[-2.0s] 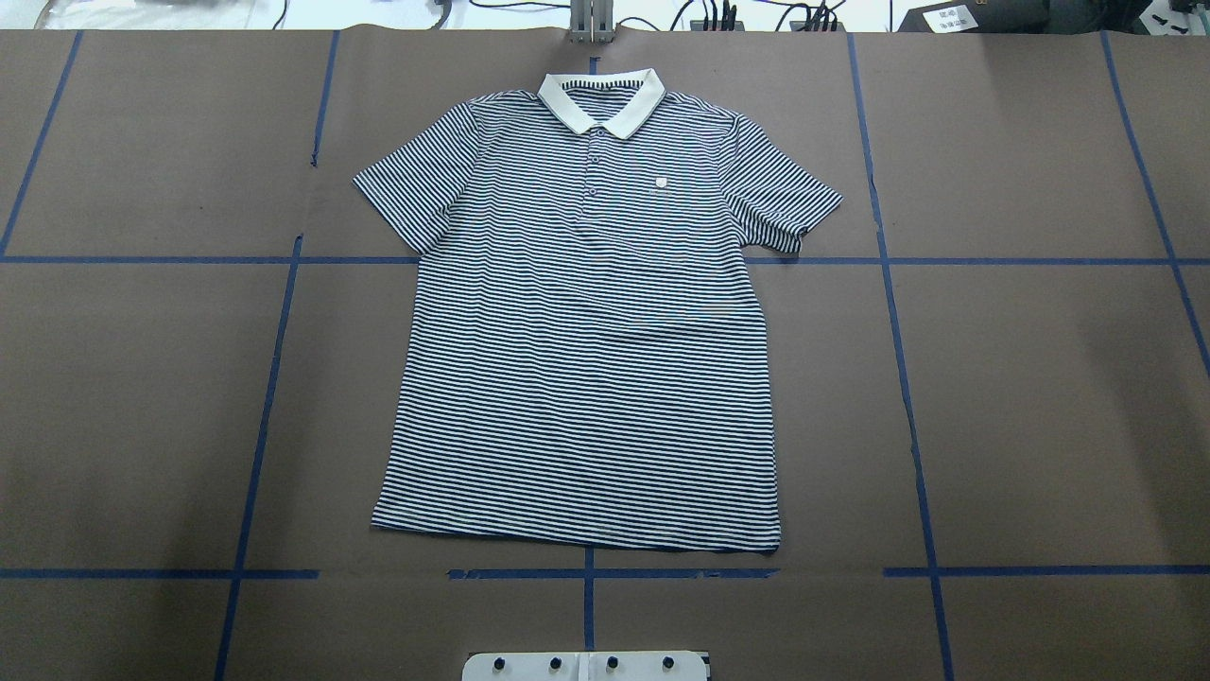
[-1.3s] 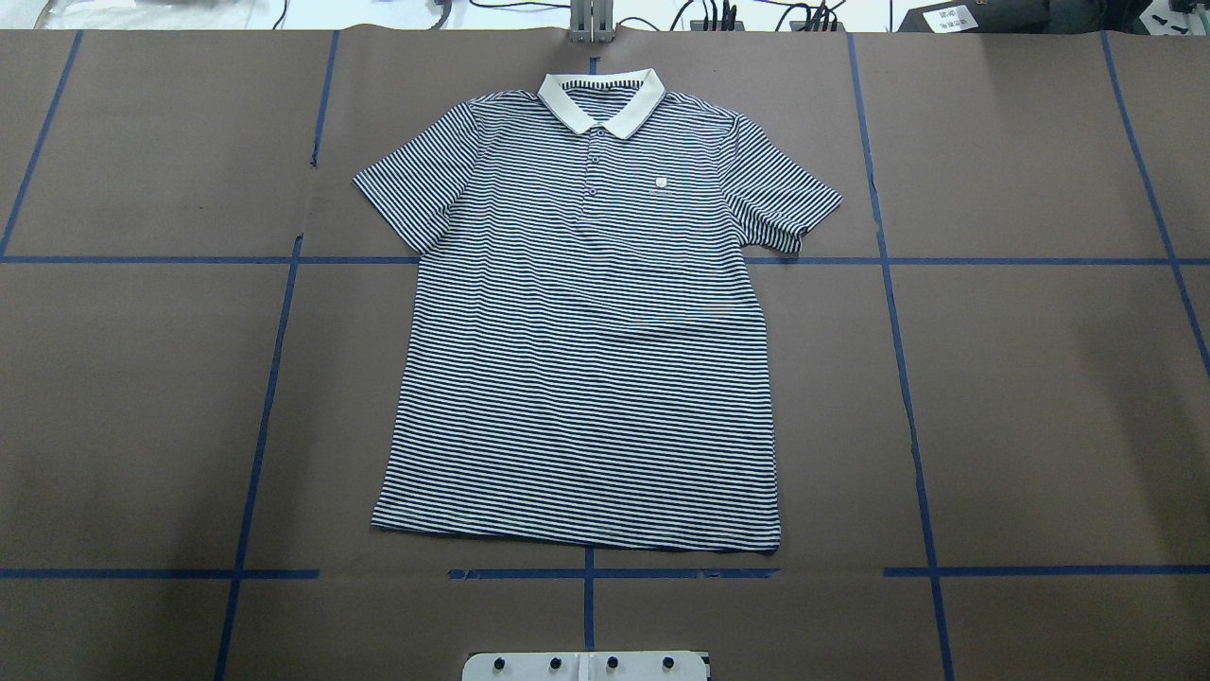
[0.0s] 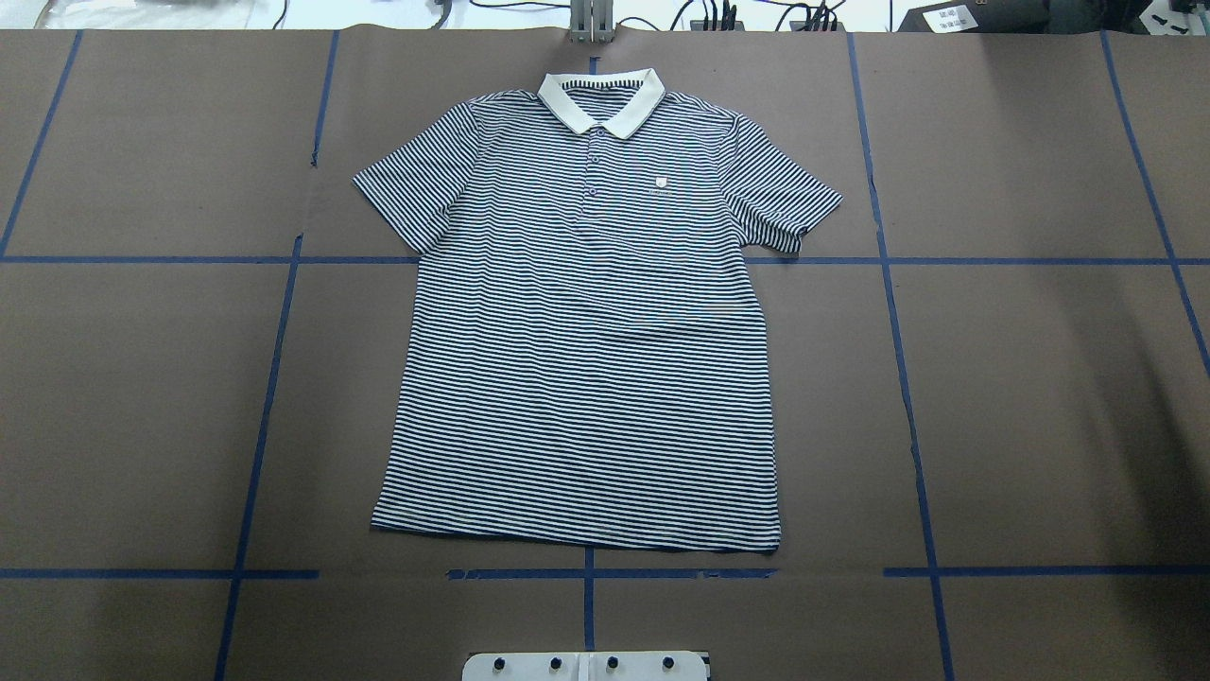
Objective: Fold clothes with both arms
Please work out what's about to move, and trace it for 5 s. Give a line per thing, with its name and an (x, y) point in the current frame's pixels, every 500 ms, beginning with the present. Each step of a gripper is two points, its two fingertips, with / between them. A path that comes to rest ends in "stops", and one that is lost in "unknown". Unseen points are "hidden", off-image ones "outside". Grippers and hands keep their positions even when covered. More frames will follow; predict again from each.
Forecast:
robot's right gripper: (1151, 137)/outside (904, 117)/(959, 116) (807, 152)/(849, 153) (802, 184)/(837, 183) (811, 191)/(844, 190) (815, 196)/(845, 195) (825, 198)/(826, 198) (791, 169)/(792, 169) (699, 136)/(699, 136) (644, 148)/(647, 148) (611, 138)/(664, 141)

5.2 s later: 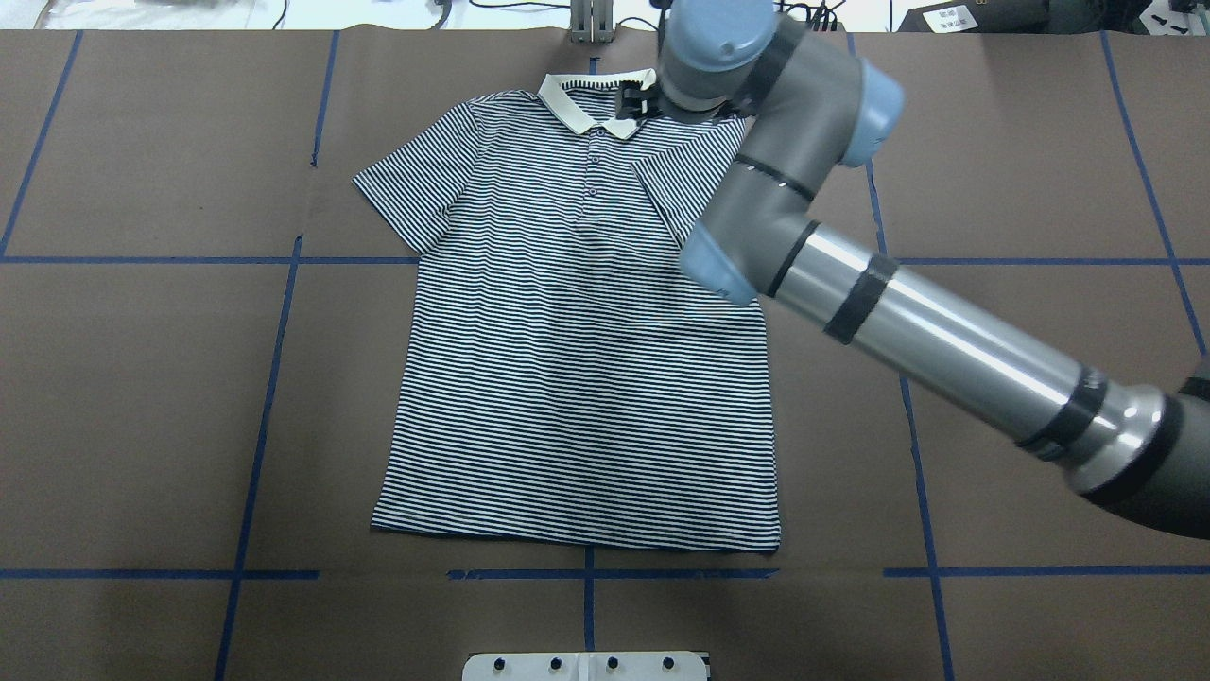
robot's left gripper: outside (16, 119)/(76, 145) (226, 140)/(265, 141) (332, 169)/(365, 168) (349, 177)/(381, 177) (349, 180)/(377, 180) (369, 179)/(370, 179) (413, 154)/(413, 154) (501, 163)/(502, 163) (508, 181)/(541, 179) (481, 191)/(546, 194)
robot's right gripper: (639, 119)/(708, 119) (853, 86)/(919, 74) (1025, 100)/(1084, 84) (1041, 107)/(1099, 90) (1043, 108)/(1100, 91) (1044, 109)/(1101, 93) (1044, 110)/(1101, 93) (1044, 109)/(1101, 93) (1043, 109)/(1101, 93) (1041, 106)/(1099, 90) (966, 122)/(1027, 116)

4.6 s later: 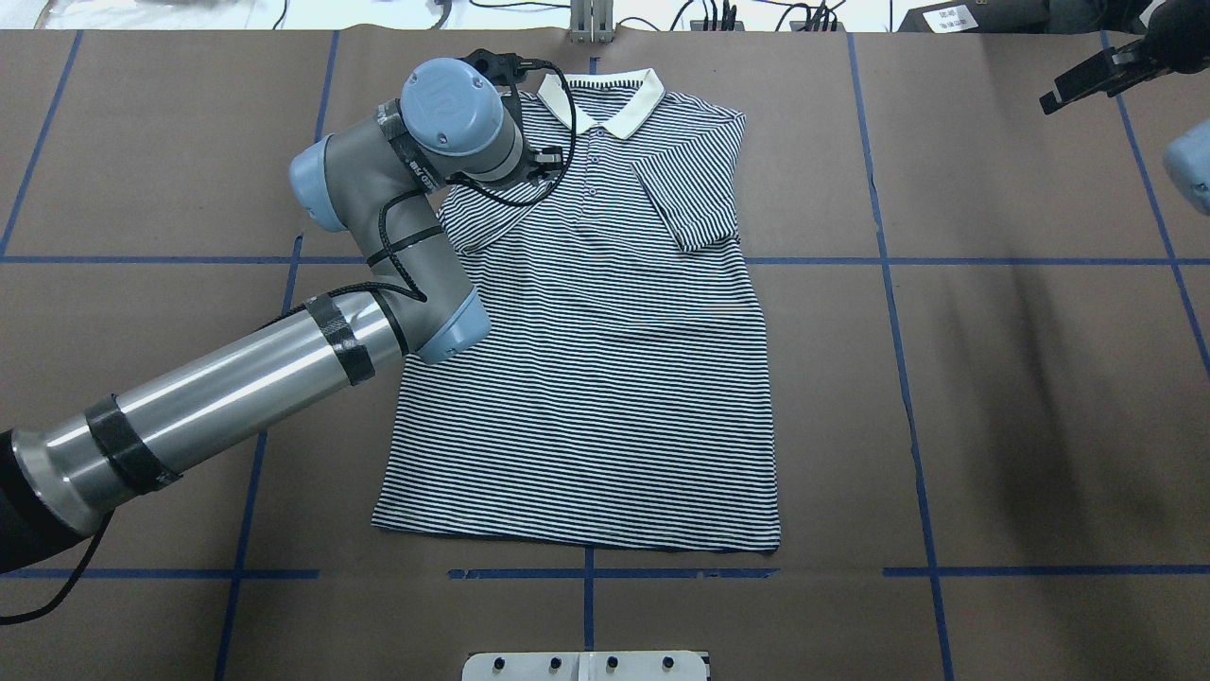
robot's left gripper: (507, 179)/(553, 178) (463, 201)/(529, 204) (397, 281)/(465, 286) (362, 421)/(423, 420) (366, 483)/(408, 480) (369, 502)/(408, 500) (377, 510)/(403, 509) (384, 511)/(398, 510) (395, 510)/(396, 510) stops
robot's right gripper: (1035, 104)/(1094, 89) (927, 153)/(990, 150) (826, 331)/(896, 336) (781, 455)/(844, 464) (768, 478)/(830, 487) (767, 481)/(829, 489) (764, 486)/(827, 494) (763, 490)/(825, 497) (749, 511)/(805, 522) (742, 516)/(780, 525) (747, 502)/(783, 510)

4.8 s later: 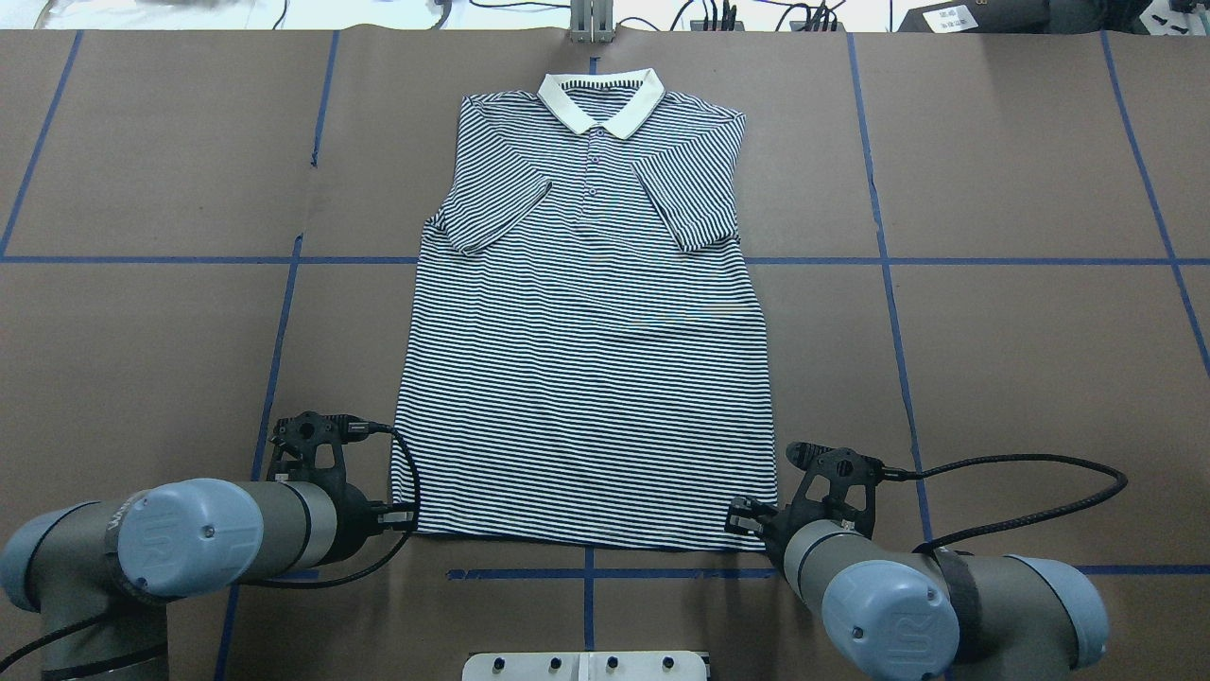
striped polo shirt: (588, 327) (588, 327) (588, 327) (588, 327) (588, 327) (592, 342) (592, 408) (587, 391) (582, 354) (577, 318) (578, 313)
robot's left gripper: (398, 511)/(399, 511) (399, 512)/(400, 512) (400, 511)/(402, 511) (401, 512)/(402, 512) (402, 513)/(404, 513) (410, 516)/(411, 516) (357, 553)/(358, 553) (337, 487)/(339, 487) (367, 327)/(369, 327) (368, 233)/(370, 233) (388, 209)/(389, 209)
robot's right gripper: (745, 505)/(782, 513) (751, 504)/(778, 510) (750, 509)/(775, 514) (748, 517)/(776, 522) (762, 522)/(767, 523) (779, 519)/(779, 519) (850, 529)/(850, 529) (861, 499)/(861, 499) (794, 326)/(794, 326) (755, 235)/(755, 235) (745, 220)/(745, 220)

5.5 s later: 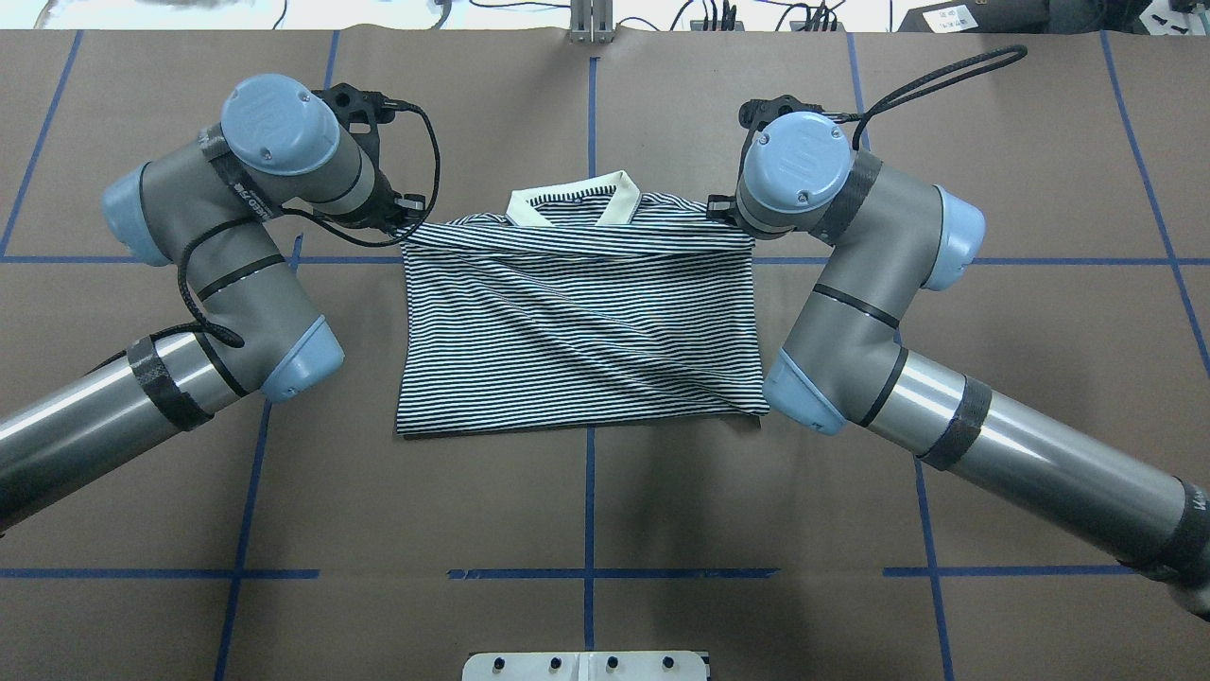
robot's left gripper: (391, 226)/(392, 226) (391, 228)/(393, 228) (393, 227)/(395, 227) (398, 234)/(401, 234) (382, 233)/(416, 235) (334, 271)/(404, 279) (378, 381)/(429, 378) (390, 399)/(426, 397) (404, 407)/(422, 406) (415, 411)/(416, 411) (371, 341)/(372, 341)
robot's right gripper: (751, 225)/(751, 225) (755, 212)/(755, 212) (760, 200)/(760, 200) (763, 200)/(763, 200) (740, 194)/(780, 194) (752, 186)/(819, 179) stops

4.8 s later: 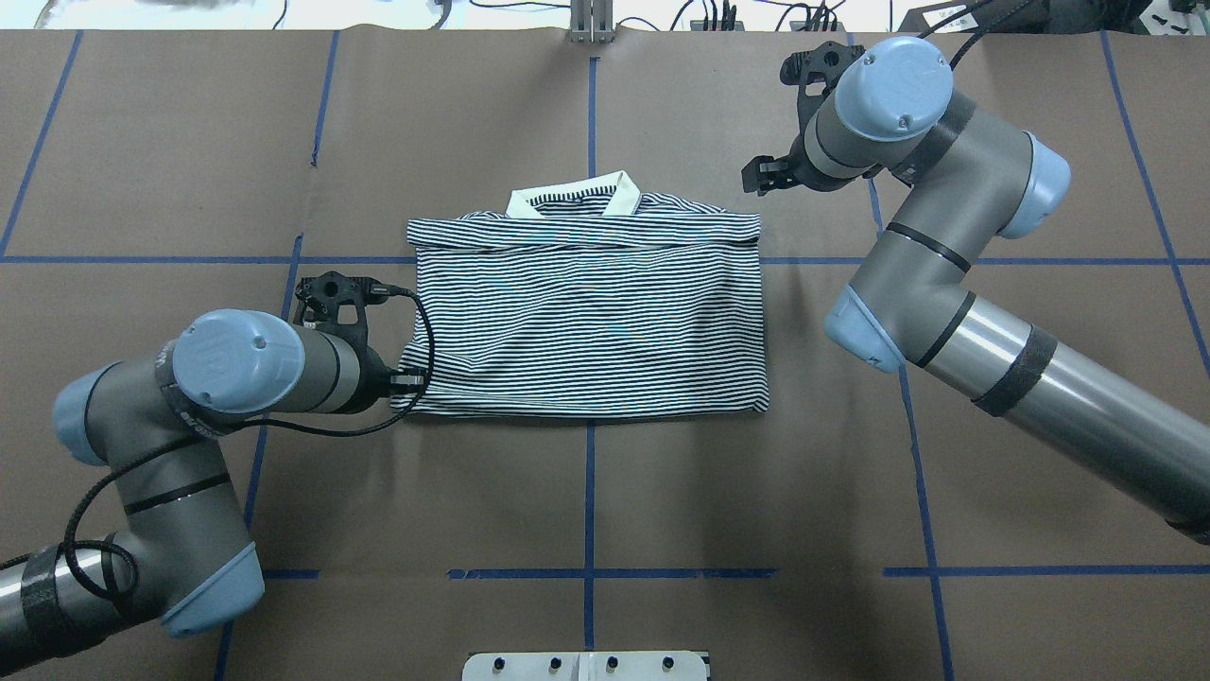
striped polo shirt: (586, 306) (541, 290) (505, 262) (481, 246) (480, 246) (480, 246) (480, 246) (482, 246) (483, 246) (505, 253) (553, 285)
robot's left gripper: (400, 385)/(401, 385) (331, 275)/(332, 275) (329, 161)/(330, 161) (306, 134)/(318, 136) (284, 128)/(339, 139) (283, 126)/(344, 138) (286, 129)/(346, 140) (286, 130)/(347, 141) (287, 130)/(348, 142) (290, 131)/(350, 143) (297, 135)/(357, 146)
robot's right gripper: (760, 189)/(828, 181) (762, 190)/(829, 182) (761, 189)/(829, 181) (751, 185)/(819, 181) (666, 166)/(724, 182) (589, 181)/(631, 204) (601, 196)/(633, 214) (594, 194)/(621, 209) (607, 200)/(613, 203) (641, 216)/(644, 217) (686, 301)/(688, 302)

